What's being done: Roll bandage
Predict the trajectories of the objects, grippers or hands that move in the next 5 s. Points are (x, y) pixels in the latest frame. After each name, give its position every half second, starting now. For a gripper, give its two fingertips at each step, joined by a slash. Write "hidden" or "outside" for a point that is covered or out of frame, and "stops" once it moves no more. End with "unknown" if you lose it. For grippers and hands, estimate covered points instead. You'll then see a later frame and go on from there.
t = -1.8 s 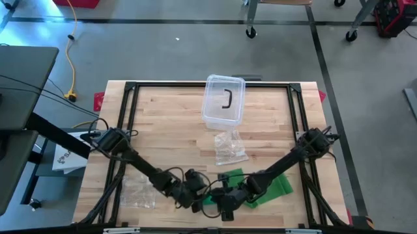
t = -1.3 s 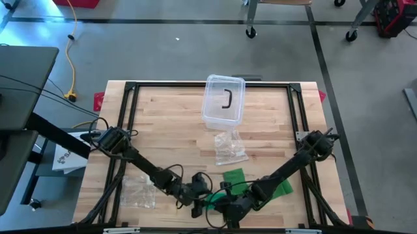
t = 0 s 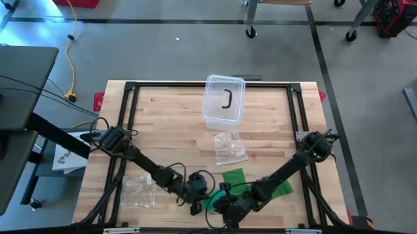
teal bandage: (212, 201) (207, 203) (207, 202) (206, 201) (205, 201) (205, 203) (204, 204) (202, 204) (200, 203) (199, 199) (202, 194)
robot's left gripper: (208, 197)/(208, 197) (204, 198)/(204, 198) (204, 196)/(204, 196) (196, 195)/(196, 195) (194, 194)/(194, 194) (199, 194)/(199, 194) (198, 196)/(198, 196) (198, 197)/(198, 197) (199, 196)/(199, 197) (196, 198)/(196, 202) (202, 197)/(202, 199)
robot's right gripper: (214, 210)/(214, 208) (211, 207)/(207, 198) (212, 206)/(208, 197) (211, 205)/(211, 202) (211, 204)/(211, 202) (212, 210)/(210, 205) (210, 212)/(207, 204) (206, 212)/(205, 210) (199, 198)/(199, 198) (198, 191)/(198, 191) (201, 186)/(201, 186)

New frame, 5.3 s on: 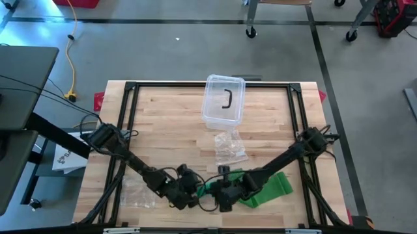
teal bandage: (205, 189) (202, 177) (203, 181) (203, 181) (203, 180) (203, 180) (203, 180) (204, 181) (209, 187) stops
clear plastic bag: (138, 190) (138, 190) (138, 190) (139, 190) (157, 187) (177, 189) (191, 194) (197, 195) (200, 216) (203, 212) (205, 210)
robot's left gripper: (201, 183)/(202, 184) (191, 179)/(192, 181) (185, 185)/(185, 187) (152, 190)/(156, 192) (167, 197)/(167, 197) (188, 202)/(188, 202) (200, 206)/(200, 206) (195, 204)/(196, 204) (191, 214)/(191, 215) (189, 206)/(190, 215) (183, 203)/(185, 212)
robot's right gripper: (212, 188)/(212, 188) (214, 189)/(213, 185) (210, 185)/(209, 178) (213, 195)/(212, 187) (216, 201)/(214, 193) (204, 209)/(201, 203) (203, 204)/(199, 198) (203, 205)/(203, 205) (207, 216)/(207, 216) (205, 202)/(205, 202) (208, 201)/(208, 201)

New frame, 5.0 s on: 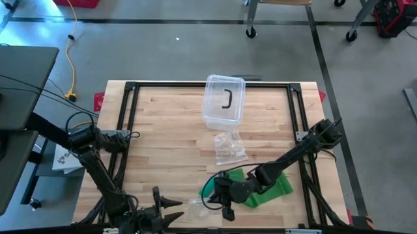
clear plastic bag: (205, 210) (205, 210) (203, 211) (206, 214) (209, 206) (212, 198) (210, 200) (210, 201) (212, 202) stops
robot's left gripper: (183, 203)/(185, 212) (195, 196)/(196, 204) (199, 196)/(200, 203) (201, 203)/(201, 203) (198, 195)/(198, 195) (198, 192)/(198, 192) (199, 195)/(199, 195) (198, 193)/(198, 194) (193, 184)/(195, 191) (198, 190)/(199, 196) (206, 194)/(207, 201)
robot's right gripper: (208, 201)/(208, 201) (208, 202)/(208, 202) (206, 205)/(206, 205) (207, 198)/(207, 196) (220, 192)/(220, 185) (225, 182)/(226, 175) (207, 193)/(206, 187) (205, 193)/(205, 193) (218, 191)/(218, 191) (218, 193)/(218, 193) (218, 194)/(218, 194)

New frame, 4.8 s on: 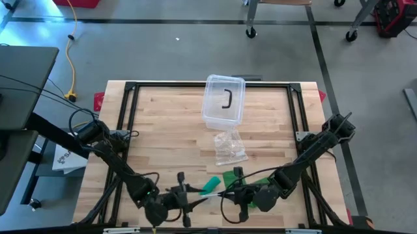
robot's left gripper: (207, 191)/(208, 198) (199, 196)/(201, 202) (205, 196)/(205, 196) (209, 198)/(209, 201) (201, 200)/(201, 202) (205, 200)/(205, 202) (203, 200)/(203, 200) (206, 193)/(206, 194) (208, 192)/(208, 192) (206, 195)/(206, 195) (204, 197)/(204, 197)
robot's right gripper: (218, 194)/(218, 194) (218, 194)/(218, 194) (218, 195)/(218, 195) (218, 195)/(218, 195) (218, 194)/(218, 194) (218, 194)/(218, 194) (218, 195)/(218, 195) (212, 198)/(211, 188) (208, 195)/(207, 192) (211, 193)/(211, 192) (219, 195)/(219, 194)

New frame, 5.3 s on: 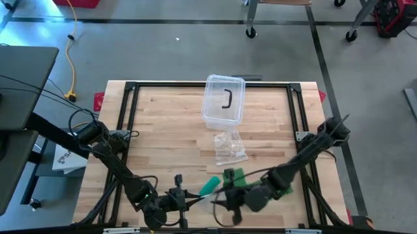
clear plastic bag: (213, 201) (213, 202) (211, 204) (209, 208) (209, 208) (208, 210) (208, 210) (210, 207) (209, 209) stops
robot's left gripper: (204, 197)/(204, 197) (204, 197)/(204, 197) (201, 202)/(201, 202) (199, 205)/(199, 205) (199, 204)/(199, 204) (199, 204)/(199, 204) (197, 206)/(197, 206) (199, 203)/(199, 203) (199, 203)/(199, 203) (196, 207)/(196, 207) (195, 209)/(195, 209)
robot's right gripper: (211, 201)/(210, 195) (208, 196)/(208, 192) (212, 199)/(212, 197) (215, 200)/(215, 198) (208, 207)/(206, 198) (207, 203)/(207, 202) (212, 204)/(212, 204) (206, 205)/(205, 198) (207, 204)/(207, 203) (210, 203)/(210, 202) (219, 204)/(219, 202)

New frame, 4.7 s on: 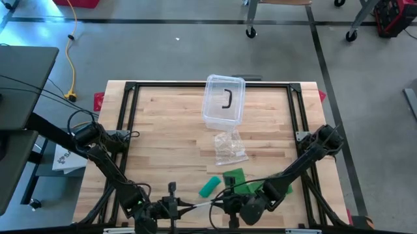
clear plastic bag: (208, 211) (208, 211) (208, 212) (209, 212) (210, 214) (209, 214) (208, 214) (208, 210) (199, 183) (196, 163) (198, 163)
robot's left gripper: (196, 208)/(196, 208) (195, 209)/(195, 209) (195, 209)/(195, 209) (195, 209)/(195, 209) (196, 208)/(196, 208) (198, 207)/(198, 207) (198, 207)/(198, 207) (199, 205)/(199, 205) (197, 200)/(197, 201) (186, 186)/(188, 191) (192, 169)/(194, 173)
robot's right gripper: (212, 203)/(212, 202) (223, 203)/(223, 202) (227, 205)/(227, 204) (228, 206)/(228, 205) (219, 209)/(218, 199) (210, 208)/(209, 199) (209, 210)/(208, 202) (211, 206)/(210, 198) (208, 194)/(208, 194) (208, 183)/(208, 183) (205, 171)/(205, 171)

